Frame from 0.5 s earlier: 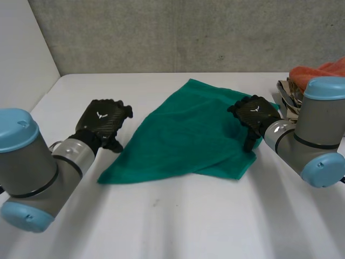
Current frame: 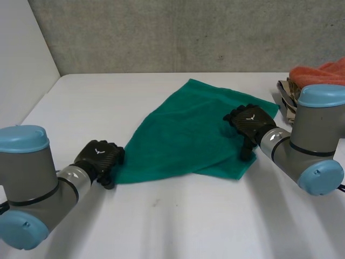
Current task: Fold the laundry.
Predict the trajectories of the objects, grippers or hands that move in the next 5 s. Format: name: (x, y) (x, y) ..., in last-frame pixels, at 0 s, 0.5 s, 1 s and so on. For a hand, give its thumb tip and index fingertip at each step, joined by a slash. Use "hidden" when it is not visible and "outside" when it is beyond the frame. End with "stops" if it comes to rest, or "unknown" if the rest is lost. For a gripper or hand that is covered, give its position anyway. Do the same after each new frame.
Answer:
green towel: (191, 135) (199, 135) (206, 135) (190, 138) (175, 143) (178, 114) (183, 85) (186, 136) (184, 138) (184, 138) (194, 127)
left gloved robot hand: (111, 187)/(122, 161) (112, 149)/(121, 131) (113, 112)/(120, 101) (111, 62)/(117, 51) (119, 24)/(126, 10) (97, 23)/(103, 10) (87, 88)/(95, 78) (98, 163)/(113, 128) (90, 169)/(100, 135) (98, 176)/(108, 144) (108, 182)/(118, 153)
right gloved robot hand: (244, 158)/(224, 119) (234, 166)/(219, 137) (224, 173)/(213, 155) (231, 166)/(214, 134) (227, 141)/(208, 99) (224, 84)/(218, 69) (265, 94)/(260, 81) (264, 166)/(253, 128) (271, 175)/(270, 144) (274, 156)/(272, 145) (275, 89)/(272, 74)

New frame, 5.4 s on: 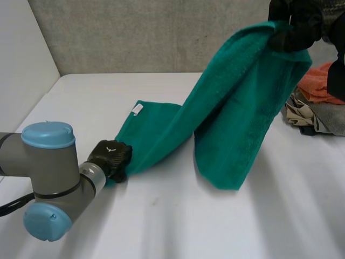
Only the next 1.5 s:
green towel: (215, 112) (205, 151) (190, 126) (178, 106)
left gloved robot hand: (122, 179)/(128, 163) (70, 122)/(72, 111) (71, 119)/(74, 109) (72, 117)/(76, 108)
right gloved robot hand: (272, 43)/(271, 24) (290, 148)/(282, 135) (288, 131)/(281, 120) (286, 117)/(280, 108)

